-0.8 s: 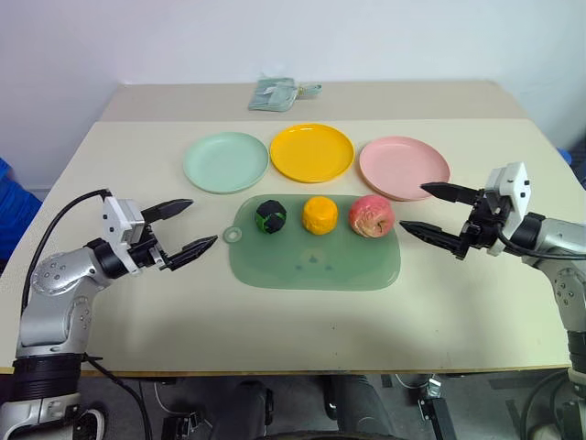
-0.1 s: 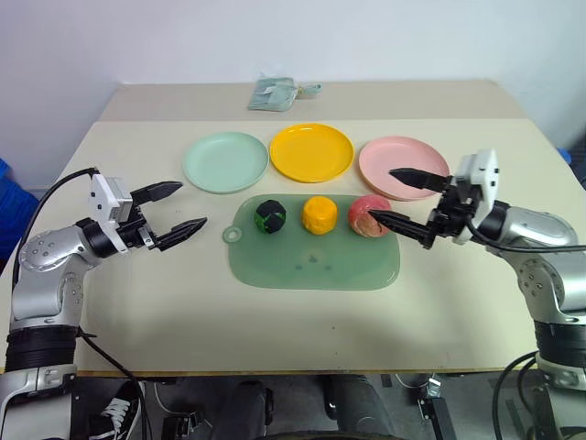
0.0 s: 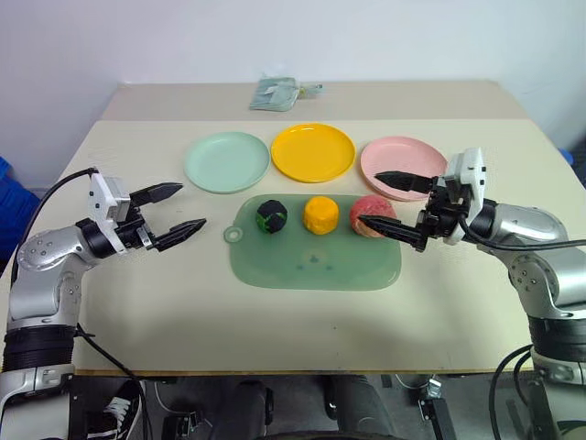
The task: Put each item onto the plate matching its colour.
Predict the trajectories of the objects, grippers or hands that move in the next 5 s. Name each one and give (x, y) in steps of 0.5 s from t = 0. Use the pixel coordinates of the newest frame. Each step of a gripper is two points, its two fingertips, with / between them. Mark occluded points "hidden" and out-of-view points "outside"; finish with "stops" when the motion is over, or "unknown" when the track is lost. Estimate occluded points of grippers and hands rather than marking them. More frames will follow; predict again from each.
dark green and black ball: (272, 216) (272, 216) (272, 216) (276, 219) (257, 202) (239, 186) (225, 171) stops
yellow fruit: (321, 214) (321, 214) (321, 214) (321, 214) (323, 214) (324, 213) (325, 213) (325, 213) (328, 214) (331, 213) (320, 184)
left gripper: (183, 185)/(206, 219) (218, 190)/(238, 224) (266, 200)/(283, 234) (278, 203)/(294, 230) (257, 185)/(272, 199) (236, 167)/(251, 169) (227, 148)/(242, 149) (276, 158)/(293, 186) (322, 192)/(336, 225) (328, 194)/(344, 226) (313, 170)/(334, 192)
right gripper: (375, 176)/(357, 216) (357, 176)/(344, 221) (361, 185)/(346, 231) (365, 181)/(347, 226) (364, 165)/(341, 208) (362, 150)/(335, 189) (360, 140)/(330, 177) (364, 163)/(339, 203) (377, 183)/(356, 226) (382, 181)/(359, 223) (393, 161)/(364, 197)

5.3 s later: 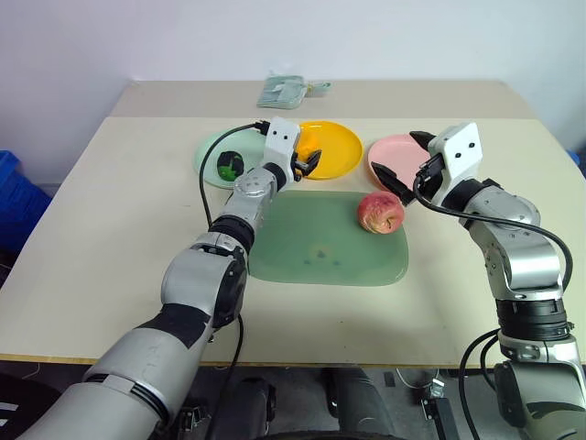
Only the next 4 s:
yellow fruit: (306, 147) (309, 150) (337, 149) (347, 146) (348, 146) (349, 146) (346, 145) stops
pinkish red apple: (378, 213) (378, 213) (376, 212) (375, 212) (375, 212) (386, 190) (403, 163) (397, 166) (381, 159)
left gripper: (295, 137)/(321, 150) (292, 137)/(323, 147) (291, 130)/(317, 147) (275, 152)/(294, 182) (246, 180)/(259, 220) (236, 182)/(248, 222) (237, 167)/(254, 202) (234, 172)/(253, 206) (233, 184)/(250, 221)
right gripper: (409, 133)/(371, 162) (405, 134)/(366, 166) (395, 145)/(360, 176) (386, 165)/(357, 194) (382, 184)/(358, 210) (394, 172)/(369, 194) (418, 143)/(390, 155) (412, 154)/(387, 172) (384, 180)/(363, 220)

